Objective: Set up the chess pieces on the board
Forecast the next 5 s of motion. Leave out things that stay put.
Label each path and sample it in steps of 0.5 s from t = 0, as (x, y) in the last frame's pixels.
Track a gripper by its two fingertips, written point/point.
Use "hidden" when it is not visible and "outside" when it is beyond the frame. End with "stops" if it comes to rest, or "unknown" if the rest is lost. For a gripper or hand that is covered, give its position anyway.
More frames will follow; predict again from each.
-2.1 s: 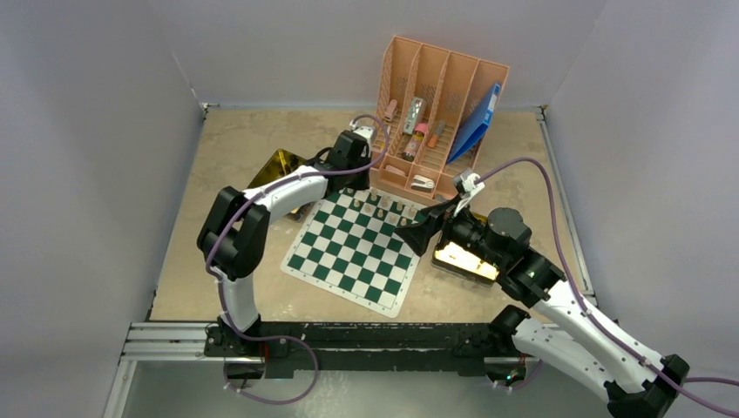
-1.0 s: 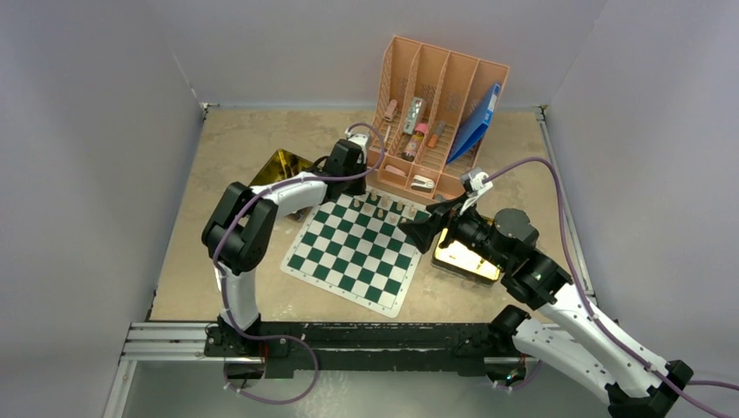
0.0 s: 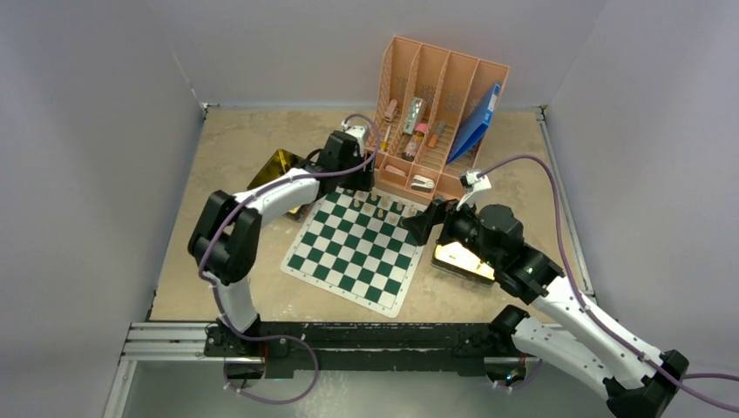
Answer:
cream chess piece: hidden hidden (469, 247) (469, 247) (469, 247) (469, 247) (469, 247) (469, 247) (469, 247) (461, 243) (440, 229)
robot's left gripper: (353, 178)/(373, 182) (341, 176)/(365, 184) (333, 224)/(353, 235) (326, 232)/(346, 246) (322, 230)/(343, 244) (315, 228)/(338, 241) (310, 225)/(334, 238) (309, 225)/(332, 237) (307, 226)/(330, 237) (308, 226)/(330, 237) (317, 226)/(336, 234)
robot's right gripper: (404, 219)/(432, 212) (414, 208)/(438, 213) (463, 200)/(473, 210) (480, 226)/(487, 240) (489, 241)/(496, 257) (488, 242)/(494, 254) (486, 243)/(489, 248) (489, 239)/(489, 240) (480, 239)/(485, 246) (476, 241)/(479, 244) (478, 210)/(481, 213)

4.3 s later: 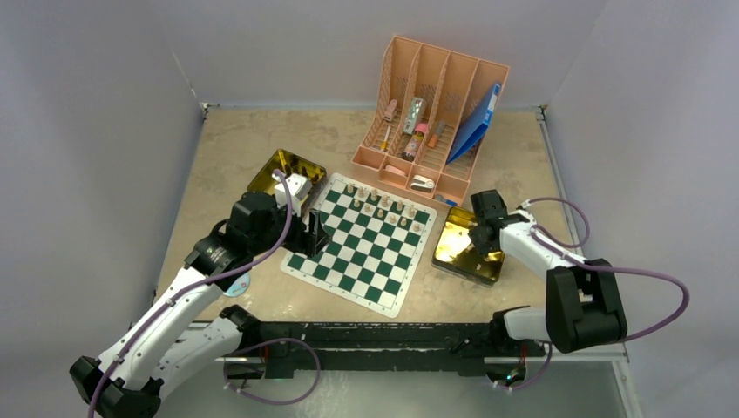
cream chess piece: (469, 247) (447, 234) (425, 220) (405, 211) (387, 222) (381, 222) (379, 222) (379, 222) (379, 225) (364, 209) (358, 195)
robot's left gripper: (307, 226)/(330, 237) (311, 228)/(331, 237) (331, 220)/(346, 225) (365, 196)/(373, 201) (377, 202)/(382, 207) (379, 207)/(383, 210) (376, 214)/(380, 216) (377, 216)/(379, 217) (377, 217)/(378, 217) (354, 196)/(355, 196) (345, 185)/(345, 184)
robot's right gripper: (476, 242)/(479, 245) (479, 225)/(482, 229) (453, 189)/(457, 190) (400, 215)/(401, 213) (384, 225)/(386, 223) (381, 227)/(382, 225) (379, 228)/(380, 225) (377, 229)/(378, 226) (379, 223)/(382, 216) (392, 197)/(399, 184) (384, 189)/(387, 181)

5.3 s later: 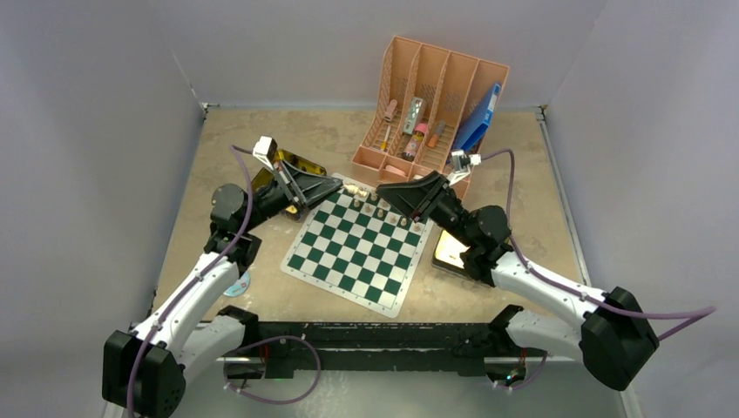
cream chess piece: (354, 191) (353, 189) (351, 187) (350, 187) (349, 186) (355, 184) (382, 198) (395, 206) stops
robot's left gripper: (341, 181)/(340, 180) (339, 180)/(338, 179) (338, 179)/(338, 178) (338, 179)/(337, 178) (336, 179)/(336, 178) (336, 178)/(336, 177) (336, 160)/(338, 160) (340, 176)/(343, 177) stops
robot's right gripper: (377, 188)/(378, 186) (365, 191)/(366, 190) (362, 188)/(362, 188) (362, 188)/(362, 188) (360, 190)/(359, 190) (366, 190)/(366, 190) (391, 202)/(392, 202) (402, 209)/(403, 209) stops

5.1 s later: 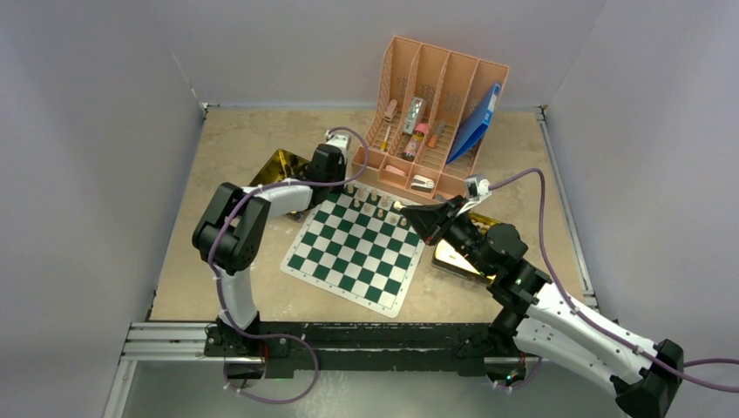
cream chess piece: (398, 207) (396, 208) (382, 221) (362, 229) (352, 232) (349, 230) (350, 225) (351, 219) stops
robot's left gripper: (337, 180)/(341, 181) (333, 165)/(343, 167) (342, 175)/(349, 186) (350, 226)/(348, 244) (353, 231)/(351, 248) (356, 227)/(356, 233) (355, 222)/(356, 228) (353, 220)/(354, 226) stops
robot's right gripper: (403, 208)/(404, 207) (402, 209)/(403, 208) (388, 222)/(389, 221) (363, 232)/(364, 231) (353, 231)/(354, 230) (354, 224)/(355, 223) (355, 211)/(356, 208) (355, 212)/(357, 208) (353, 215)/(355, 211) stops

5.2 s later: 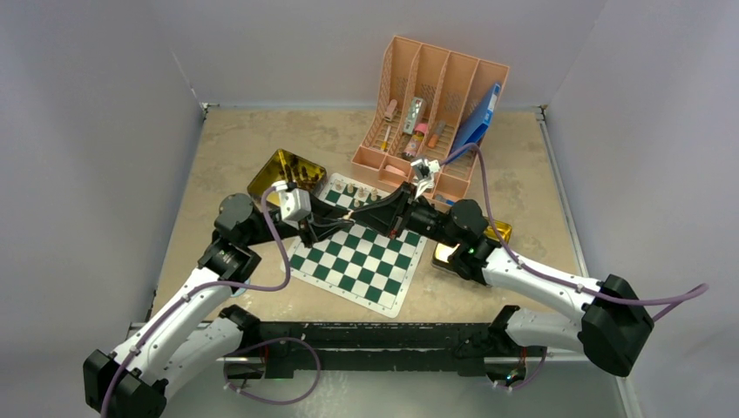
cream chess piece: (349, 215) (349, 208) (348, 193) hidden hidden hidden hidden hidden hidden hidden (343, 200)
robot's left gripper: (352, 214)/(354, 221) (329, 211)/(340, 237) (291, 204)/(313, 222) (270, 204)/(297, 219) (272, 205)/(300, 220) (275, 205)/(303, 221) (275, 205)/(303, 221) (275, 205)/(303, 221) (276, 205)/(304, 221) (279, 206)/(308, 222) (306, 218)/(332, 235)
robot's right gripper: (351, 213)/(352, 212) (355, 202)/(356, 201) (349, 192)/(350, 192) (345, 191)/(347, 190) (345, 198)/(347, 197) (340, 191)/(342, 190) (343, 194)/(345, 193) (343, 196)/(345, 195) (340, 197)/(346, 196) (338, 183)/(345, 181) (395, 194)/(401, 194)

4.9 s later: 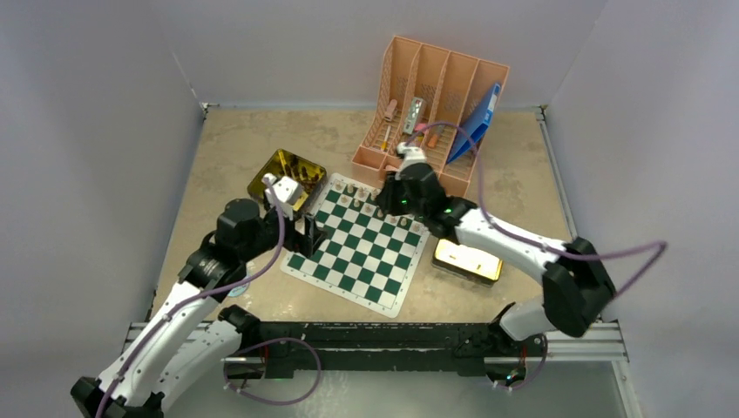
robot's right gripper: (377, 198)/(384, 198) (448, 193)/(454, 196) (473, 217)/(477, 223) stops

